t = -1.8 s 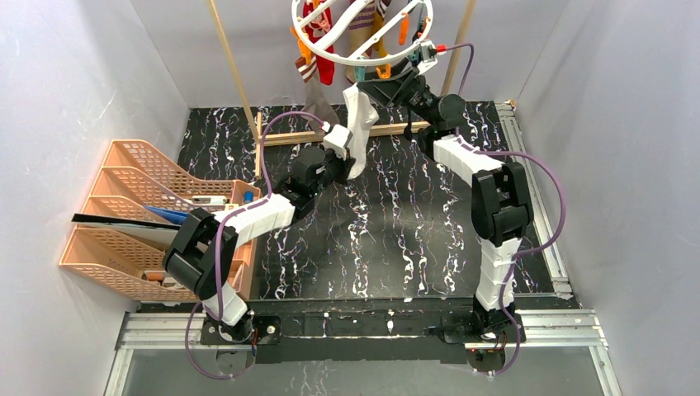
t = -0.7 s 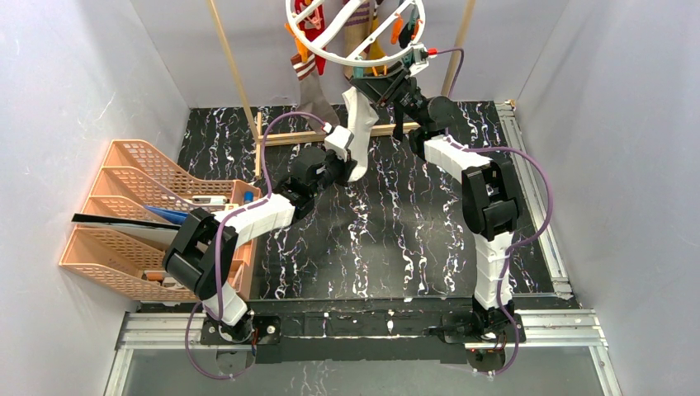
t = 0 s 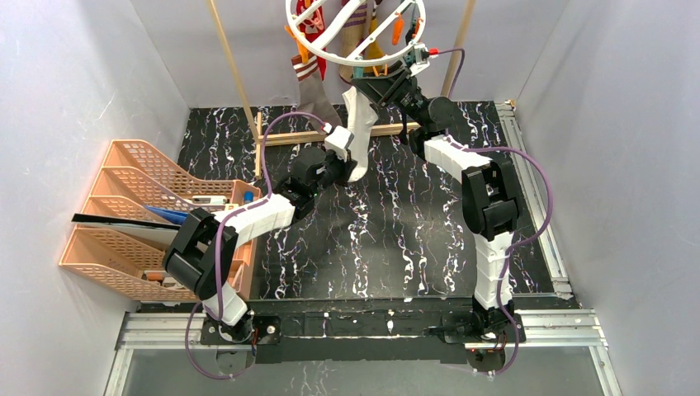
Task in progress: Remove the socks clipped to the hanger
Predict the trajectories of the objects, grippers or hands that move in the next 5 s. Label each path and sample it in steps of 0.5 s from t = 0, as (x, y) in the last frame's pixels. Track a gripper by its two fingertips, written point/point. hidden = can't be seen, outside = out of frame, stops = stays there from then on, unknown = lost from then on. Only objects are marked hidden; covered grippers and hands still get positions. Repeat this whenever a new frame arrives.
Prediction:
white round clip hanger: (355, 16) (358, 16) (360, 15) (360, 13) (362, 15) (365, 16) stops
white sock: (359, 132) (359, 132) (357, 146) (351, 176) (348, 183) stops
grey sock with striped cuff: (315, 95) (313, 94) (311, 93) (311, 91) (324, 92) (339, 94) (361, 107) (379, 111) (392, 106) (393, 106) (383, 110)
red patterned sock: (315, 37) (319, 39) (321, 41) (321, 46) (315, 55) (309, 65) (308, 79) (310, 91) (322, 105) (321, 103) (316, 97)
beige sock with purple stripes: (351, 40) (356, 41) (358, 43) (357, 47) (346, 51) (335, 56) (327, 56) (319, 59) (315, 77) (313, 85) (322, 74)
mustard yellow sock: (373, 36) (377, 34) (378, 33) (376, 35) (365, 47) (354, 61) (339, 62) (327, 64) (325, 69) (317, 68) (330, 66)
black sock: (410, 31) (414, 31) (415, 31) (412, 33) (406, 39) (400, 46) (387, 45) (370, 43) stops
black sock: hidden hidden hidden hidden hidden (429, 57) (421, 58) (412, 52) (405, 40) (405, 41) (412, 50)
robot's left gripper: (356, 162)/(357, 162) (356, 162)/(357, 163) (356, 163)/(357, 163) (355, 168)/(356, 169) (326, 160)/(355, 170) (300, 154)/(333, 159) (322, 135)/(353, 142) (353, 129)/(381, 140) (373, 132)/(400, 144) (369, 133)/(396, 144) (368, 136)/(395, 147)
robot's right gripper: (352, 79)/(352, 75) (356, 73)/(357, 68) (357, 71)/(357, 69) (356, 72)/(357, 69) (360, 79)/(361, 76) (383, 89)/(385, 87) (391, 99)/(393, 97) (398, 98)/(400, 97) (400, 97)/(402, 95) (400, 97)/(401, 95) (397, 101)/(399, 99)

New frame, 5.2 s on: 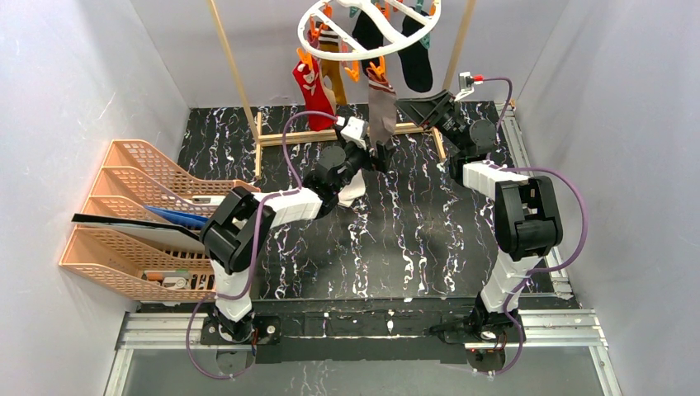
grey sock with striped cuff: (382, 112) (368, 115) (364, 123) (360, 130) (360, 130) (357, 131) hidden hidden hidden hidden hidden
red patterned sock: (315, 95) (307, 91) (308, 88) (310, 85) (305, 82) stops
beige sock with purple stripes: (325, 72) (324, 64) (325, 62) stops
mustard yellow sock: (332, 66) (334, 62) (336, 57) (338, 52) stops
black sock: (369, 43) (380, 48) (384, 45) (387, 42) (385, 40) (388, 42) stops
robot's left gripper: (368, 135)/(396, 146) (368, 130)/(383, 133) (367, 145)/(368, 145) (367, 146)/(368, 146) (365, 148)/(366, 149) (365, 148)/(366, 149) stops
robot's right gripper: (397, 101)/(399, 99) (395, 102)/(398, 101) (389, 105)/(392, 103) (366, 105)/(370, 100) (347, 106)/(358, 99) (342, 86)/(363, 83) (340, 88)/(364, 86) (336, 78)/(361, 77) (331, 73)/(356, 71) (336, 67)/(352, 66) (337, 67)/(349, 66)

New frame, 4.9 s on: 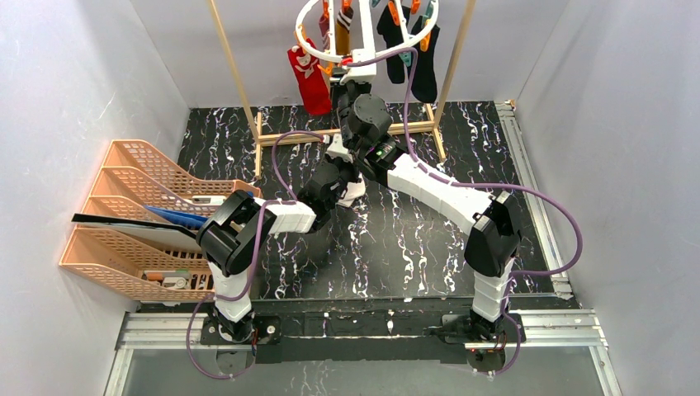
grey sock with striped cuff: hidden (339, 185) (320, 180) (315, 179) stops
red patterned sock: (311, 80) (304, 78) (304, 95) (308, 98) (313, 99) (317, 100) (317, 102) (318, 101) (317, 100) stops
beige sock with purple stripes: (327, 57) (324, 60) (324, 78) stops
mustard yellow sock: (342, 50) (340, 55) (334, 74) (331, 73) stops
black sock: (392, 44) (389, 47) (384, 59) (380, 54) (376, 52) (372, 48) (370, 43) (369, 43) (368, 47) stops
black sock: (423, 61) (420, 61) (418, 69) (417, 59) (414, 55) (411, 47) (411, 42) (409, 42) (408, 45) stops
robot's left gripper: (360, 153)/(360, 153) (357, 153)/(361, 154) (329, 162)/(359, 165) (314, 154)/(345, 158) (304, 145)/(332, 151) (308, 132)/(334, 138) (324, 117)/(330, 119) (328, 130)/(329, 130) (319, 129)/(328, 132) (318, 113)/(322, 114) (321, 116)/(322, 116)
robot's right gripper: (337, 66)/(349, 65) (326, 68)/(358, 66) (344, 93)/(379, 90) (373, 109)/(406, 110) (388, 112)/(420, 114) (398, 110)/(430, 113) (401, 109)/(432, 112) (399, 111)/(430, 113) (394, 114)/(423, 117) stops

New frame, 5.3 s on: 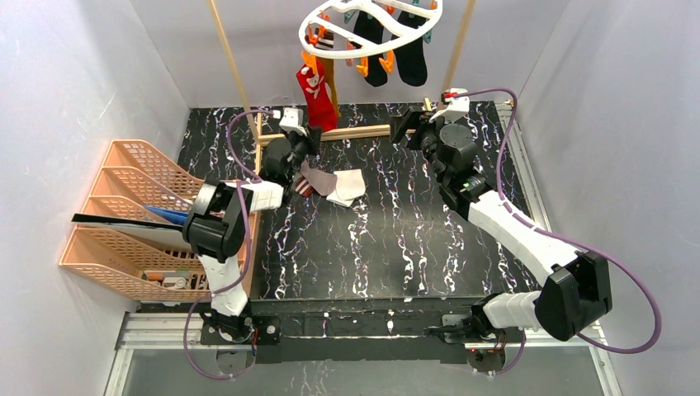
red patterned sock: (317, 97) (317, 98) (313, 96) (313, 95) (311, 93) (308, 93) (306, 104) (318, 117) (348, 132) (356, 136) (357, 137)
beige sock with purple stripes: (323, 77) (324, 77) (324, 74) (325, 73) (325, 71) (325, 71) (325, 74) (318, 82) (324, 98) stops
mustard yellow sock: (329, 73) (330, 72) (331, 71) (332, 69) (332, 69) (334, 68) (335, 70) (326, 76) (316, 89) stops
black sock: (371, 49) (373, 50) (374, 50) (376, 51) (379, 52) (381, 52) (382, 50) (365, 54) (343, 49) (348, 42) (345, 44)
black sock: (410, 49) (412, 52) (412, 52) (413, 55) (415, 58) (416, 57) (417, 56) (403, 53) (382, 36) stops
robot's left gripper: (322, 126)/(323, 126) (347, 144)/(348, 144) (283, 147)/(296, 146) (299, 118)/(321, 122) (303, 109)/(323, 113) (315, 100)/(316, 100) (313, 115)/(313, 115) (343, 136)/(343, 137) (364, 156)/(365, 156) stops
robot's right gripper: (391, 117)/(419, 118) (372, 125)/(401, 124) (370, 125)/(400, 124) (371, 125)/(402, 123) (371, 122)/(402, 120) (368, 124)/(399, 121) (365, 122)/(395, 120) (363, 122)/(394, 119) (369, 115)/(402, 113) (336, 99)/(369, 91) (333, 97)/(364, 89)

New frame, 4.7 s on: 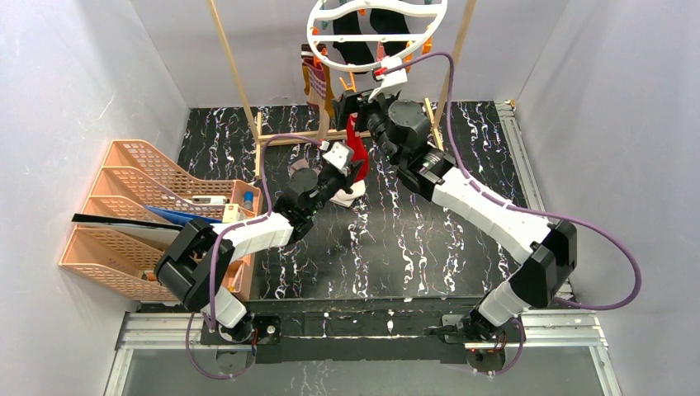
red patterned sock: (357, 137) (358, 138) (358, 138) (360, 139) (361, 140) (357, 140) (358, 140) (356, 141) (354, 141) (354, 142) (359, 165)
black sock: (351, 39) (338, 48) (338, 48) (342, 45) (338, 48) (341, 44) (339, 47) (343, 45) (344, 43) (334, 50) (334, 49)
black sock: (389, 32) (379, 36) (378, 38) (383, 37) (375, 34) (378, 36) (380, 37) (387, 35) (390, 32) (374, 36) (373, 35)
robot's right gripper: (333, 99)/(365, 91) (334, 96)/(366, 88) (333, 88)/(365, 78) (350, 79)/(382, 71) (350, 79)/(378, 71) (342, 80)/(370, 72) (348, 75)/(378, 69) (340, 78)/(373, 70) (342, 79)/(373, 71) (349, 77)/(368, 72) (353, 72)/(362, 69)

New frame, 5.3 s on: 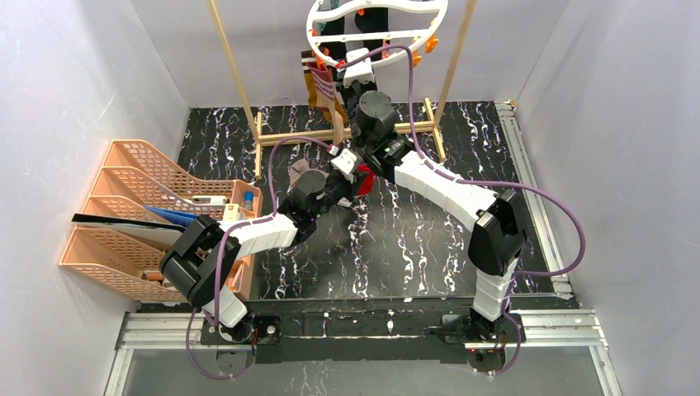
beige sock with purple stripes: (330, 105) (319, 104) (319, 102) (314, 93) (311, 95) (307, 104) (319, 117) (318, 122) (326, 129) stops
mustard yellow sock: (320, 89) (311, 89) (317, 90) (319, 84) (326, 83) (330, 86) (313, 89) (341, 96) (318, 102) (316, 105) (312, 107)
black sock: (334, 48) (341, 58) (346, 64) (353, 53) (372, 54) (360, 55) (340, 52) (343, 63) (331, 62) (330, 57) (329, 56)
black sock: (373, 34) (383, 46) (390, 56) (398, 45) (413, 51) (404, 50) (379, 42) (376, 43) (365, 43) (359, 41) (359, 42)
robot's left gripper: (368, 171)/(369, 172) (336, 158)/(365, 172) (297, 151)/(327, 153) (301, 130)/(329, 129) (319, 118)/(320, 118) (311, 126)/(312, 126) (335, 143)/(336, 143) (333, 161)/(334, 162) (340, 169)/(341, 170) stops
robot's right gripper: (353, 72)/(362, 69) (336, 82)/(371, 72) (357, 115)/(392, 106) (370, 136)/(404, 128) (378, 138)/(413, 131) (373, 141)/(407, 134) (362, 147)/(393, 137) (332, 135)/(357, 121) (319, 101)/(345, 94) (316, 78)/(339, 74) (321, 67)/(339, 65)

